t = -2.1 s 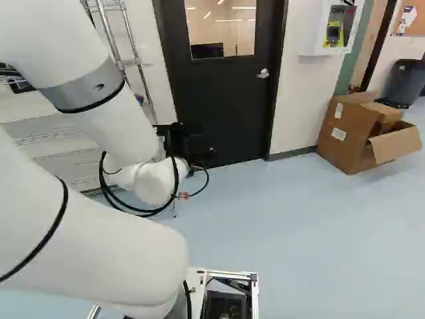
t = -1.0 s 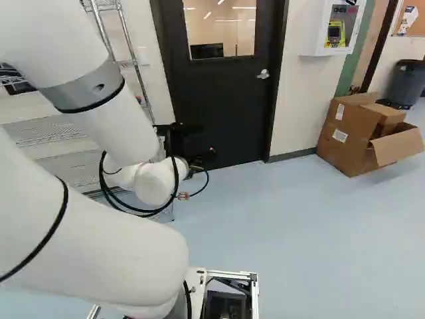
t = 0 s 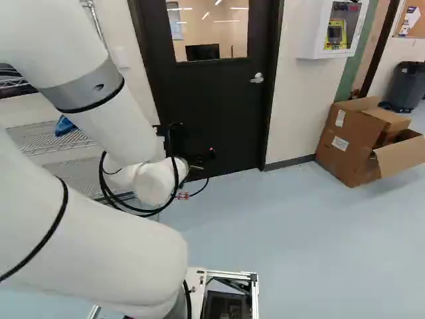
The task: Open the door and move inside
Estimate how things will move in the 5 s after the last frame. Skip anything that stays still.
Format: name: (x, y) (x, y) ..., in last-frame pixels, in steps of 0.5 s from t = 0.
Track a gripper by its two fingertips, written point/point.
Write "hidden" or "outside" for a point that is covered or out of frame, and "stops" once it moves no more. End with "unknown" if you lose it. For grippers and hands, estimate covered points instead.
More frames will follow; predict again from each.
black door with window: (209, 86) (201, 89) (193, 94) (177, 99) (162, 104) (144, 111) (126, 118) (123, 120) stops
black two-finger gripper: (184, 148)/(212, 150) (184, 148)/(212, 150) (184, 148)/(212, 150) (184, 148)/(212, 150) (184, 148)/(212, 150) (184, 148)/(212, 150) (184, 148)/(212, 150) (186, 144)/(214, 145) (189, 139)/(217, 139) (192, 133)/(220, 133) (194, 127)/(221, 121)

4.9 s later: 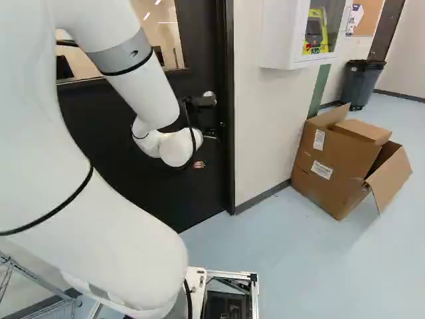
black two-finger gripper: (195, 128)/(222, 124) (193, 122)/(218, 112) (192, 118)/(213, 102) (192, 114)/(208, 94) (195, 111)/(205, 88) (198, 109)/(202, 86) (199, 108)/(201, 86) (199, 108)/(201, 91) (199, 110)/(201, 101) (200, 113)/(202, 108) (200, 116)/(203, 112)

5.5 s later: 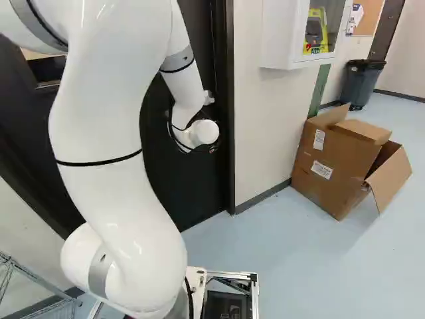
black door with window: (123, 120) (123, 119) (123, 119) (123, 119) (122, 118) (122, 118) (120, 117) (119, 116) (116, 115) (114, 113) (112, 112)
black two-finger gripper: (201, 120)/(205, 116) (202, 120)/(206, 116) (203, 121)/(207, 117) (204, 121)/(209, 118) (204, 120)/(209, 117) (205, 118)/(209, 115) (203, 116)/(207, 113) (200, 114)/(205, 111) (195, 112)/(199, 109) (190, 110)/(194, 107) (185, 108)/(190, 105)

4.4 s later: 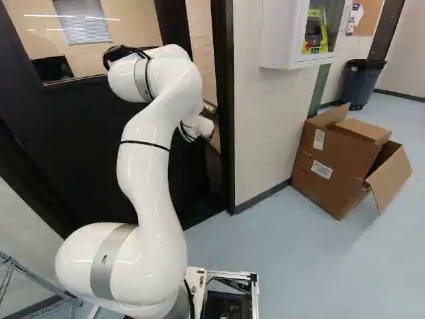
black two-finger gripper: (191, 110)/(195, 107) (186, 108)/(191, 105) (181, 107)/(187, 103) (176, 108)/(188, 102) (173, 110)/(191, 102) (173, 112)/(193, 104) (173, 113)/(195, 107) (173, 114)/(197, 110) (175, 116)/(199, 113) (176, 118)/(202, 116) (178, 121)/(205, 120)

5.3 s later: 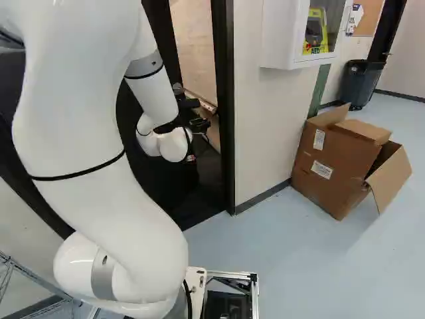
black door with window: (110, 111) (110, 111) (110, 111) (110, 111) (110, 111) (110, 111) (116, 112) (128, 113) (143, 115) (158, 118) (161, 119)
black two-finger gripper: (180, 122)/(207, 122) (183, 125)/(211, 125) (185, 128)/(213, 129) stops

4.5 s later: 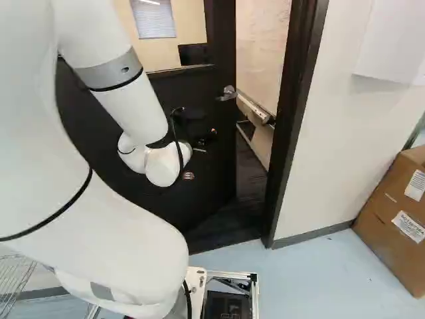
black two-finger gripper: (186, 130)/(214, 131) (186, 130)/(214, 131) (186, 130)/(214, 131) (186, 130)/(214, 131) (186, 130)/(214, 131) (188, 129)/(215, 131) (190, 128)/(217, 130) (189, 128)/(217, 130) (186, 127)/(214, 131) (182, 127)/(210, 131) (178, 127)/(205, 130)

